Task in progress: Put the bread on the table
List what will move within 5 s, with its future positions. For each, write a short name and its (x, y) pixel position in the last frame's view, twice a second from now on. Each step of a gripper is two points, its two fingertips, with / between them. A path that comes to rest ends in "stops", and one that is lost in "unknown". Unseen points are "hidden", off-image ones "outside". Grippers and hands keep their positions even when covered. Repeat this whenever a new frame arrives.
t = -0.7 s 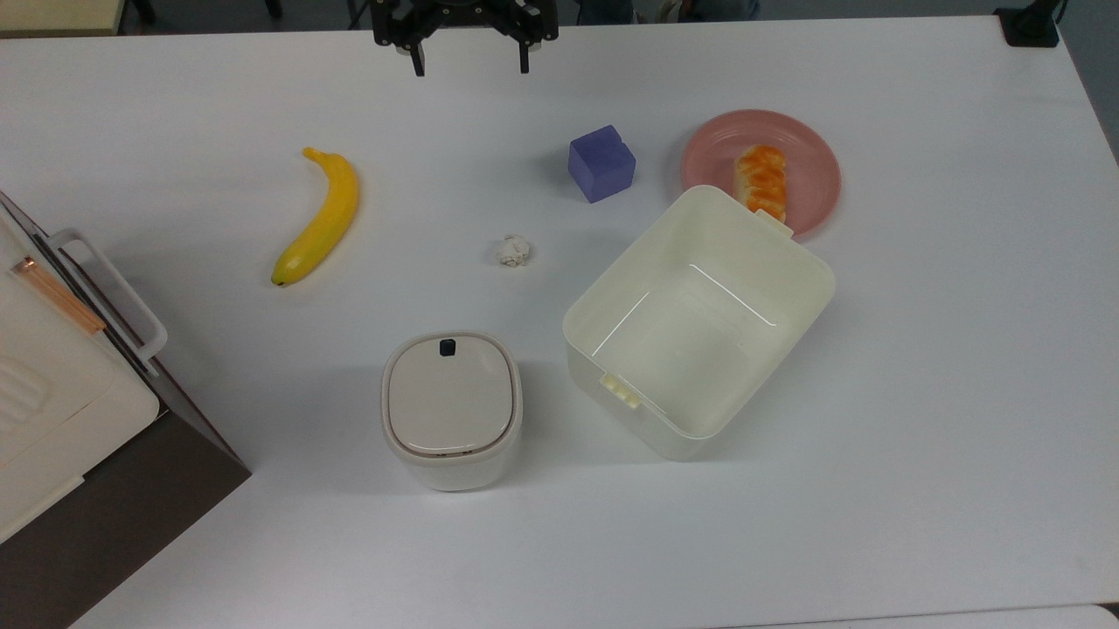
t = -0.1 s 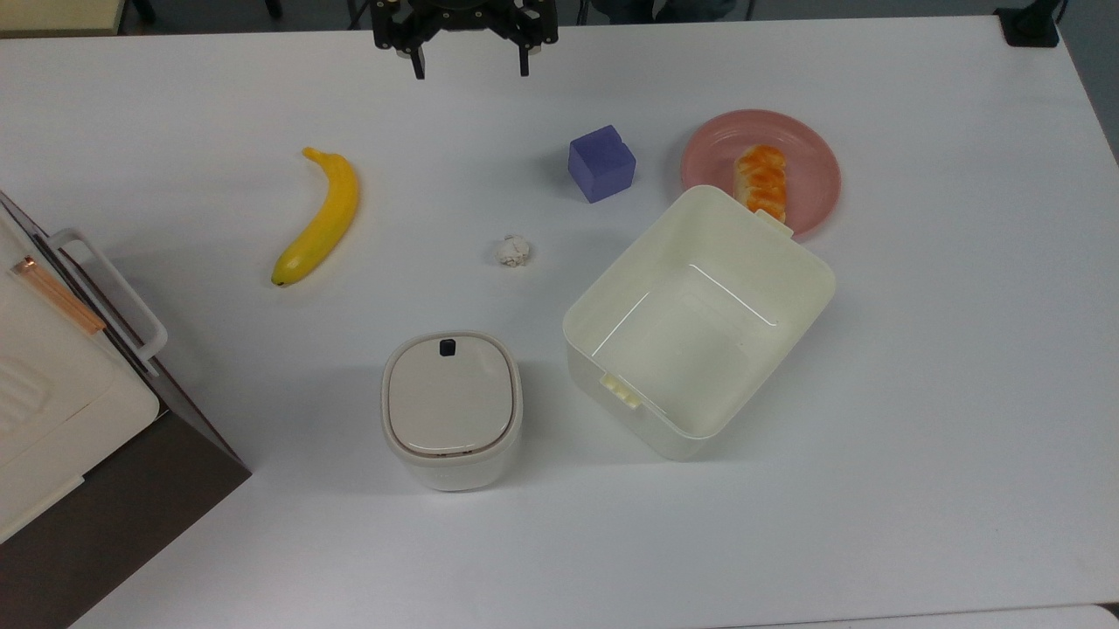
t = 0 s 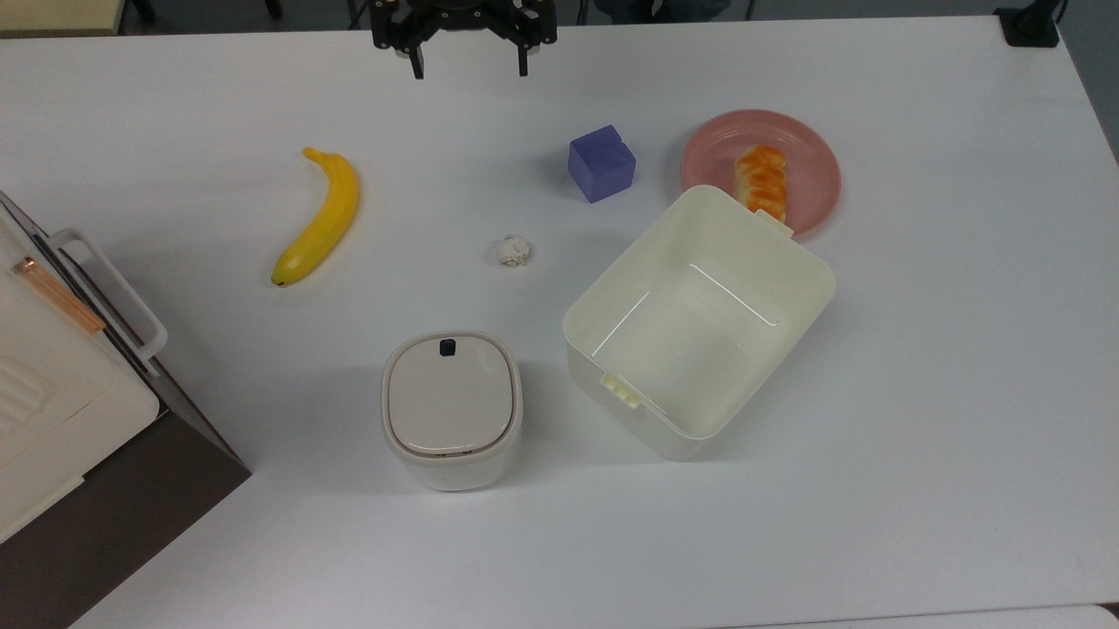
golden bread roll: (761, 185) (761, 185) (761, 185) (761, 185) (761, 185) (761, 185) (761, 185) (761, 185) (760, 188) (743, 169) (638, 167)
gripper: (424, 69)/(519, 68) (425, 71)/(519, 70) (426, 75)/(520, 73) (428, 77)/(522, 75) (447, 99)/(540, 95) (548, 100)/(634, 91) (685, 124)/(761, 117) (734, 155)/(804, 152) (734, 187)/(784, 186) (726, 170)/(755, 168) (637, 144)/(670, 140)

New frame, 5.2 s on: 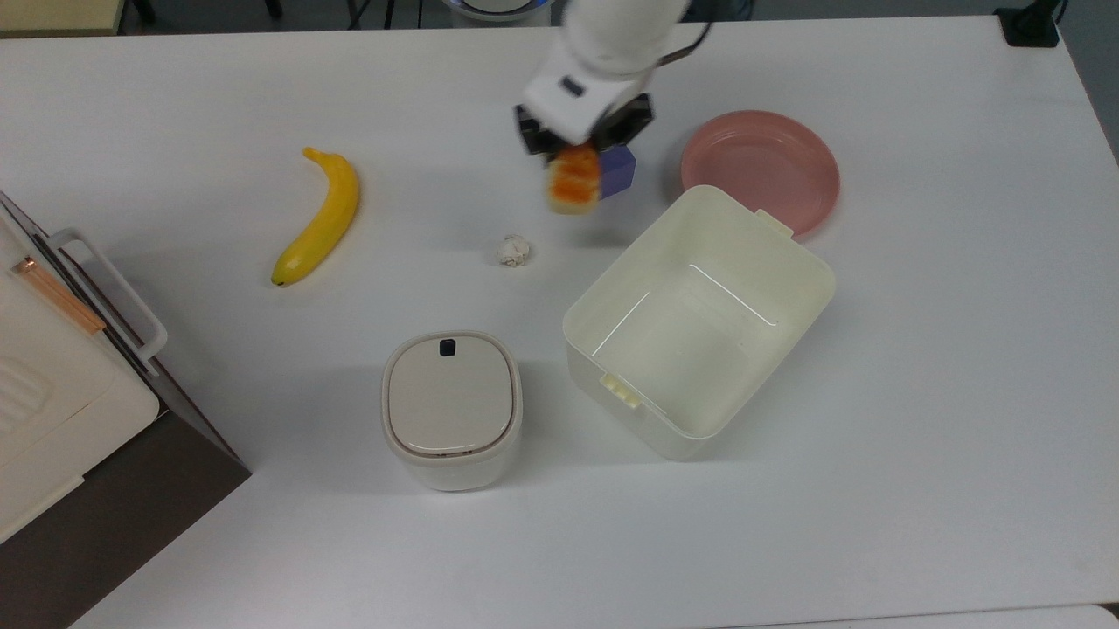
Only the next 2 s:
golden bread roll: (573, 173) (535, 203) stops
crumpled white paper ball: (512, 252) (493, 281) (468, 300) stops
gripper: (549, 160)/(588, 157) (496, 179)/(573, 176) (454, 160)/(537, 164) (385, 124)/(475, 136) (385, 123)/(475, 135)

